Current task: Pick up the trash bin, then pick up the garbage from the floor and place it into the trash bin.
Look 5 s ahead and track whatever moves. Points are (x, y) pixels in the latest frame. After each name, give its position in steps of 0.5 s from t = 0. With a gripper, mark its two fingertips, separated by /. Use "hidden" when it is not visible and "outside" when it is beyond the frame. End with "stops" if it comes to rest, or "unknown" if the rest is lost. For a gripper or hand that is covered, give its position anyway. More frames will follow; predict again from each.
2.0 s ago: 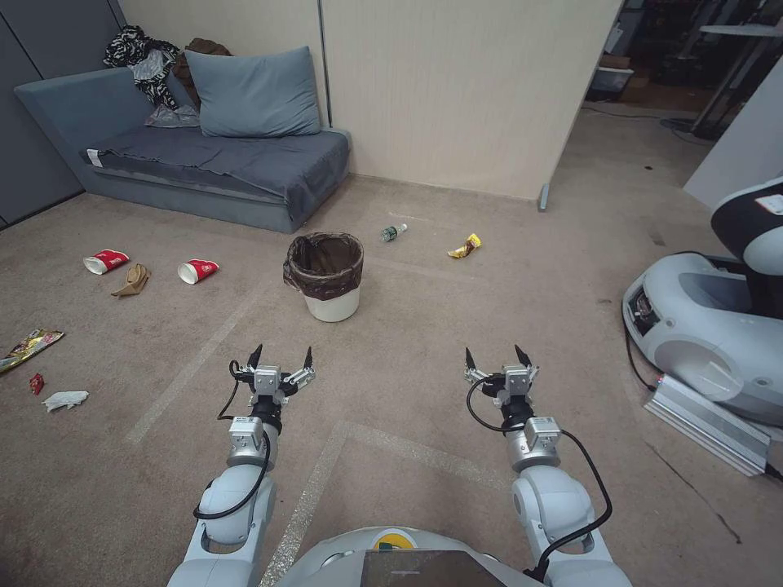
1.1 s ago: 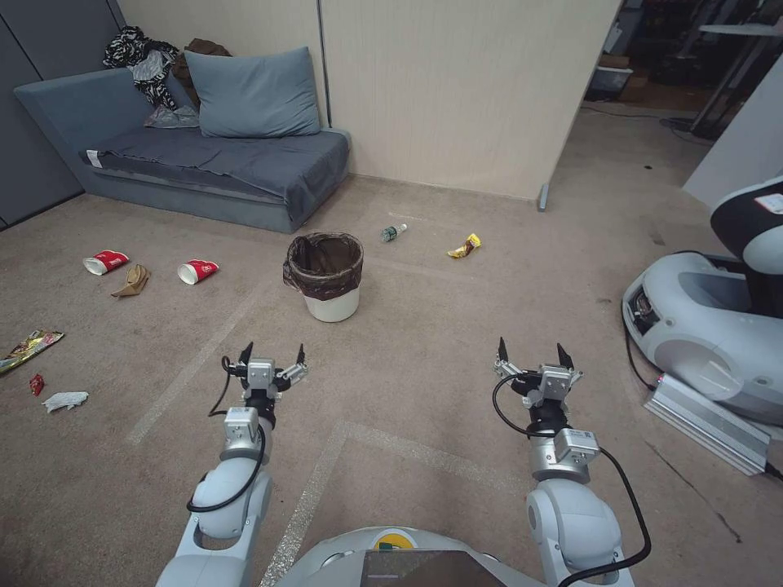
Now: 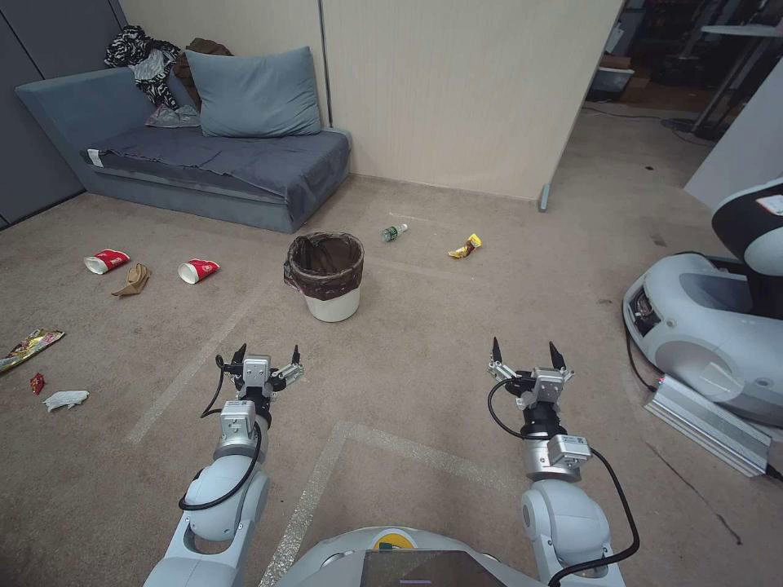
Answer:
white trash bin with dark liner: (325, 276) (323, 285) (316, 320) (310, 355) (305, 389) (304, 389) (303, 389) (303, 389) (305, 390) stops
yellow snack wrapper: (466, 247) (467, 253) (476, 278) (483, 299) (491, 320) stops
plastic bottle with green label: (393, 232) (393, 238) (394, 259) (395, 278) (396, 296) stops
robot's left gripper: (249, 344)/(299, 344) (250, 347)/(300, 348) (250, 347)/(300, 348) (249, 348)/(299, 348) (246, 349)/(297, 349) (226, 351)/(281, 347) (224, 381)/(274, 370) (239, 395)/(286, 383) (240, 402)/(285, 387) (256, 400)/(280, 392) (263, 399)/(271, 396)
robot's right gripper: (547, 344)/(494, 339) (544, 346)/(492, 341) (543, 346)/(491, 342) (539, 345)/(488, 342) (541, 344)/(489, 340) (540, 346)/(489, 342) (539, 351)/(488, 347) stops

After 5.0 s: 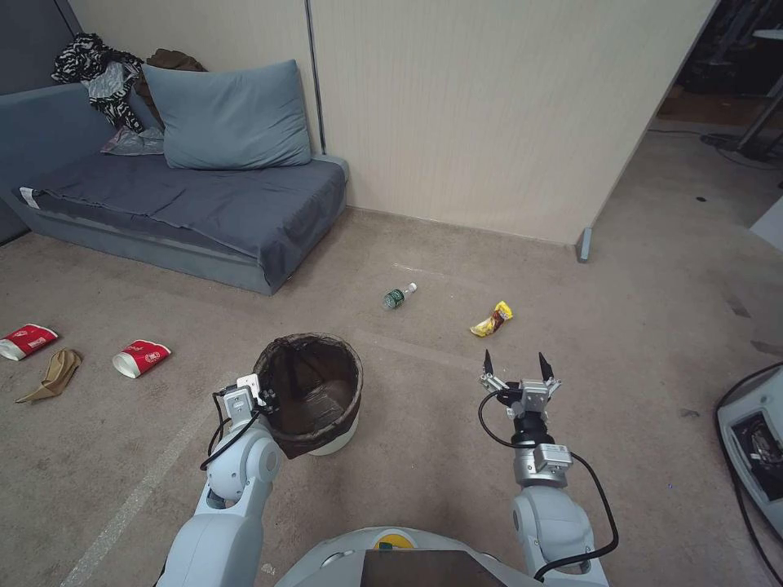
white trash bin with dark liner: (310, 394) (313, 394) (322, 373) (316, 355) (325, 351) (326, 354) (326, 355) (326, 355) (331, 354) stops
yellow snack wrapper: (493, 320) (492, 320) (491, 320) (491, 320) (491, 320) (498, 340) (507, 367) (511, 382) stops
plastic bottle with green label: (399, 297) (398, 296) (396, 296) (396, 296) (396, 296) (398, 313) (400, 335) (401, 348) stops
robot's left gripper: (263, 399)/(271, 396) (266, 397)/(270, 396) (273, 364)/(275, 363) (266, 338)/(268, 337) (276, 334)/(278, 334) (278, 336)/(280, 336) (278, 336)/(280, 336) (278, 337)/(280, 337) (284, 330)/(286, 330) stops
robot's right gripper: (537, 354)/(486, 351) (538, 354)/(487, 352) (543, 343)/(491, 340) (543, 339)/(490, 336) (539, 340)/(487, 338) (538, 341)/(487, 339) (539, 342)/(487, 339) (544, 339)/(492, 335) (550, 339)/(502, 329) (530, 357)/(490, 346) (523, 378)/(486, 367)

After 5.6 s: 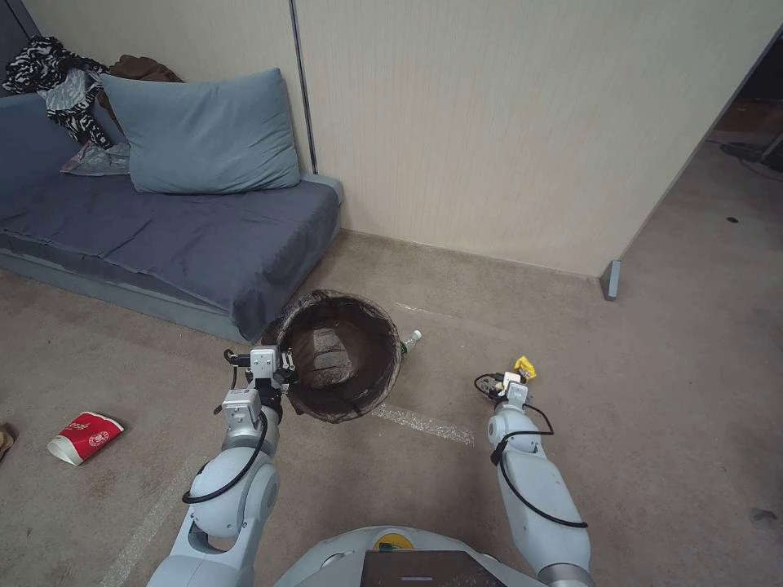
white trash bin with dark liner: (336, 356) (337, 358) (337, 359) (339, 362) (349, 371) (358, 376) (363, 377) (363, 377) (363, 377) (360, 375) (351, 371)
yellow snack wrapper: (511, 380) (516, 379) (520, 379) (524, 364) (494, 300) (431, 290) (362, 316) (349, 328) (355, 377) (347, 382) (339, 376)
robot's left gripper: (287, 334)/(289, 334) (287, 336)/(289, 336) (288, 337)/(290, 337) (290, 340)/(292, 340) (296, 346)/(298, 345) (305, 353)/(307, 353) (315, 354)/(317, 354) stops
robot's right gripper: (519, 390)/(486, 379) (505, 395)/(492, 391) (500, 393)/(500, 393) (505, 379)/(505, 379) (500, 318)/(500, 318) (468, 292)/(468, 292) (344, 334)/(344, 334) (350, 349)/(337, 358) (364, 345)/(328, 371) (369, 346)/(327, 376) (389, 326)/(345, 356)

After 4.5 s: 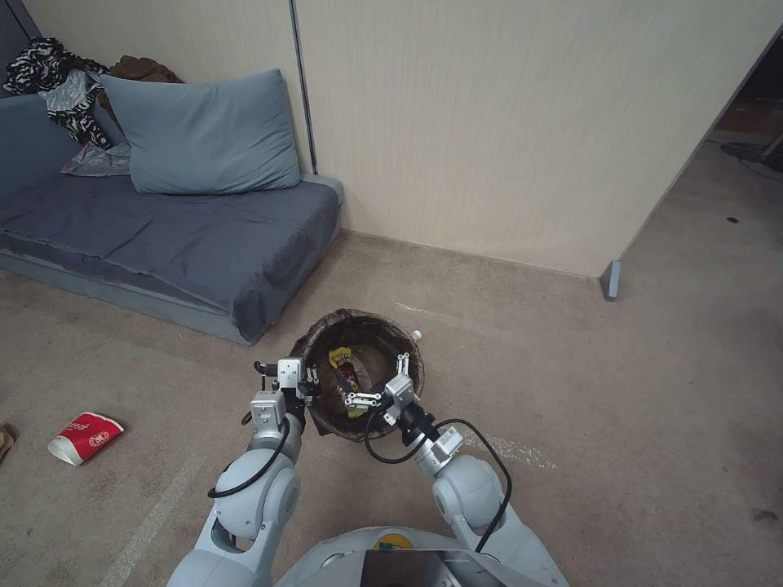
white trash bin with dark liner: (360, 375) (351, 371) (341, 364) (336, 360) (334, 358) (334, 358) (334, 358) (333, 355) (331, 352) (326, 347) (325, 348)
yellow snack wrapper: (347, 382) (339, 376) (329, 366) (325, 363) (324, 361) (324, 361) (324, 361) (323, 357) (321, 352) stops
robot's left gripper: (314, 352)/(316, 352) (312, 354)/(314, 354) (297, 342)/(299, 342) (288, 340)/(290, 340) (286, 339)/(288, 339) (285, 337)/(287, 336) (287, 337)/(289, 337) (286, 339)/(288, 339) (284, 334)/(286, 334) (275, 328)/(277, 328) (275, 330)/(277, 330)
robot's right gripper: (369, 346)/(327, 376) (389, 326)/(345, 356) (505, 316)/(451, 321) (513, 341)/(461, 342) (515, 331)/(463, 332) (515, 328)/(462, 330) (512, 329)/(460, 330) (509, 328)/(457, 331) (509, 305)/(457, 310) (452, 301)/(415, 295) (419, 339)/(386, 332)

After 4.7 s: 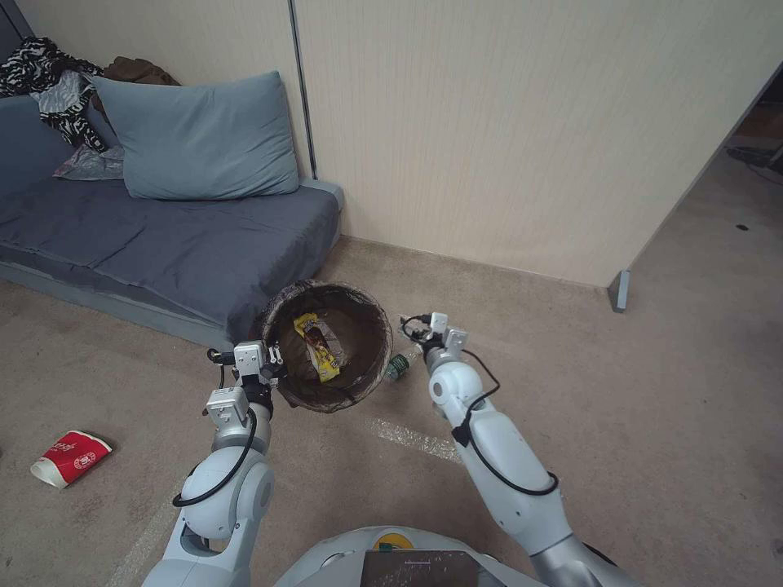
white trash bin with dark liner: (325, 346) (325, 349) (324, 351) (323, 351) (326, 351) (327, 351) (328, 353) (332, 360) (334, 359) stops
yellow snack wrapper: (318, 346) (317, 349) (315, 351) (315, 351) (316, 351) (317, 350) (318, 353) (322, 360) (324, 359) stops
plastic bottle with green label: (403, 362) (403, 362) (403, 362) (403, 362) (406, 362) (412, 358) (415, 351) (412, 276) (384, 300) (355, 323) (327, 346)
robot's left gripper: (273, 328)/(275, 328) (274, 331)/(276, 331) (273, 333)/(275, 333) (272, 333)/(274, 332) (274, 333)/(276, 333) (274, 332)/(276, 332) (277, 335)/(279, 335) (283, 341)/(285, 341) stops
robot's right gripper: (431, 325)/(397, 317) (414, 346)/(383, 339) (405, 353)/(375, 347) (416, 360)/(386, 353) (418, 367)/(392, 362) (410, 366)/(399, 364) (411, 355)/(402, 353) (411, 276)/(399, 279) (325, 280)/(310, 292) (313, 327)/(299, 339) (327, 342)/(308, 359)

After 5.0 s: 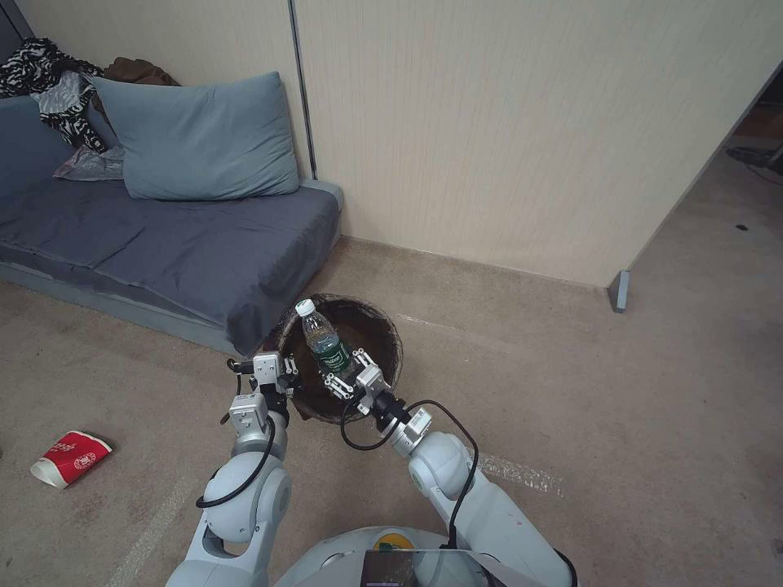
plastic bottle with green label: (327, 346) (327, 362) (328, 377) stops
robot's right gripper: (327, 342)/(308, 359) (341, 338)/(303, 373) (351, 322)/(309, 358) (461, 303)/(409, 314) (496, 336)/(447, 341) (494, 332)/(445, 337) (492, 328)/(444, 333) stops

